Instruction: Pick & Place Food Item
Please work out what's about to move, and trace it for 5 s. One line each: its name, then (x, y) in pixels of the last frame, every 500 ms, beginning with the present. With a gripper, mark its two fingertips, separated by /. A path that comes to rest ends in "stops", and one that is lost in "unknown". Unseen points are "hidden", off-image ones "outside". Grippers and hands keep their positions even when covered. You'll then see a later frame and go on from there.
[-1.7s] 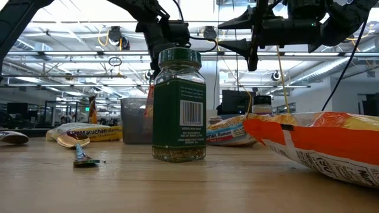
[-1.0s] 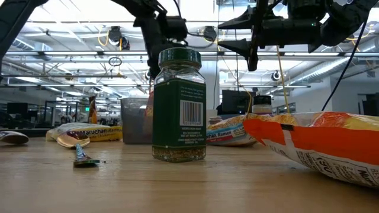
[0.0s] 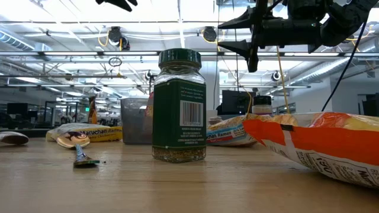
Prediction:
robot's left gripper: (133, 12)/(138, 6) (143, 11)/(148, 3) (118, 20)/(127, 14) (90, 43)/(103, 42) (99, 85)/(111, 82) (96, 83)/(109, 81) (92, 87)/(105, 86) (91, 96)/(105, 95) (86, 95)/(100, 96) (85, 95)/(99, 96) (86, 101)/(100, 101)
robot's right gripper: (215, 29)/(216, 44) (215, 27)/(215, 43) (216, 22)/(215, 39) (213, 27)/(214, 40) (211, 29)/(214, 37) (218, 40)/(220, 48) (219, 45)/(221, 53) stops

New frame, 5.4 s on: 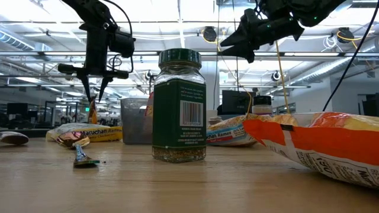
orange snack packet: (92, 114) (94, 114) (95, 110) (107, 72) (121, 62) (135, 52) (142, 59) (144, 77) (146, 86) (147, 91) (149, 97)
robot's left gripper: (88, 101)/(98, 101) (93, 101)/(94, 101) (93, 98)/(93, 98) (104, 57)/(104, 57) (118, 23)/(119, 23) (130, 27)/(130, 27) (140, 50)/(140, 50) (142, 66)/(142, 66) (145, 79)/(145, 79) (148, 84)/(148, 84) (149, 83)/(149, 83)
robot's right gripper: (219, 45)/(221, 53) (219, 45)/(221, 53) (221, 48)/(222, 56) (220, 47)/(221, 55) (215, 38)/(215, 48) (209, 27)/(210, 38) (204, 27)/(206, 39) (205, 31)/(208, 42) (208, 38)/(211, 48) (209, 41)/(212, 50) (209, 41)/(212, 50)

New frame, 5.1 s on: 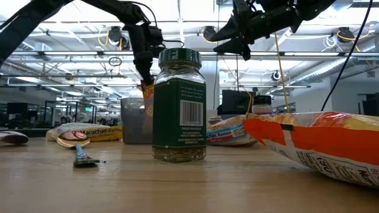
orange snack packet: (149, 98) (149, 108) (149, 113) (149, 115) (149, 118) stops
robot's left gripper: (149, 84)/(149, 84) (150, 93)/(150, 93) (147, 100)/(147, 100) (146, 102)/(146, 102) (146, 102)/(146, 102) (148, 102)/(148, 102) (147, 102)/(147, 102) (144, 102)/(144, 102) (144, 89)/(145, 89) (139, 41)/(140, 41) outside
robot's right gripper: (209, 41)/(212, 50) (211, 45)/(214, 54) (211, 46)/(214, 54) (213, 53)/(216, 62) (214, 56)/(218, 66) stops

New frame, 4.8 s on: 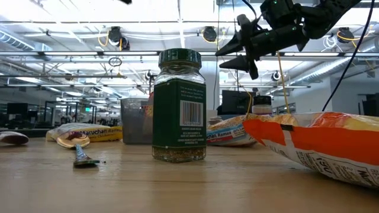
robot's left gripper: (131, 4)/(132, 3) outside outside outside outside (174, 8)/(174, 3) (175, 3)/outside (175, 3)/outside (175, 3)/outside (172, 1)/outside outside
robot's right gripper: (214, 56)/(218, 66) (213, 55)/(217, 66) (213, 56)/(219, 67) (214, 55)/(219, 66) (243, 29)/(247, 38) (268, 48)/(274, 54) (265, 86)/(276, 91) (264, 100)/(280, 105) (245, 90)/(257, 96) (239, 81)/(251, 89) (261, 98)/(278, 102)

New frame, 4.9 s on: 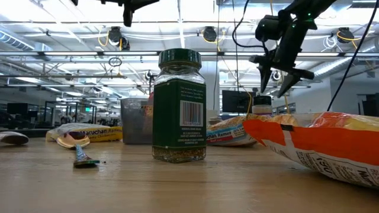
small pale sachet: hidden hidden hidden hidden hidden hidden hidden hidden hidden (259, 86) (244, 53)
robot's left gripper: outside outside (147, 0)/outside (147, 0)/outside (148, 0)/outside (148, 1)/outside (148, 1)/outside (148, 1)/outside (148, 1)/outside (148, 2)/outside (156, 11)/(156, 6)
robot's right gripper: (261, 94)/(277, 99) (268, 117)/(286, 118) (277, 124)/(297, 122) (277, 134)/(297, 134) (282, 141)/(303, 142) (288, 142)/(301, 143) (293, 142)/(296, 143) (292, 142)/(293, 142) (283, 132)/(283, 132) (267, 100)/(267, 100) (234, 49)/(234, 49)

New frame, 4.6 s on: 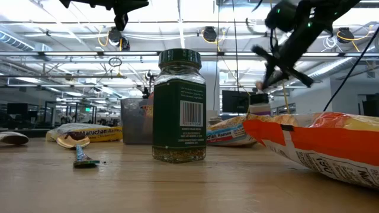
small pale sachet: (259, 86) (241, 45) (222, 3) (222, 2) (221, 1) (220, 2) (220, 2) (220, 2) (220, 2) (220, 2) (217, 5)
robot's left gripper: (148, 3)/outside (163, 11)/(163, 4) (204, 5)/outside (223, 10)/outside (226, 7)/outside (226, 8)/outside (226, 2)/outside (226, 1)/outside (226, 2)/outside (226, 1)/outside (223, 6)/(223, 2)
robot's right gripper: (259, 91)/(259, 91) (229, 38)/(229, 38) (224, 5)/(224, 5) outside outside outside outside outside outside outside/(220, 0) outside/(221, 3)

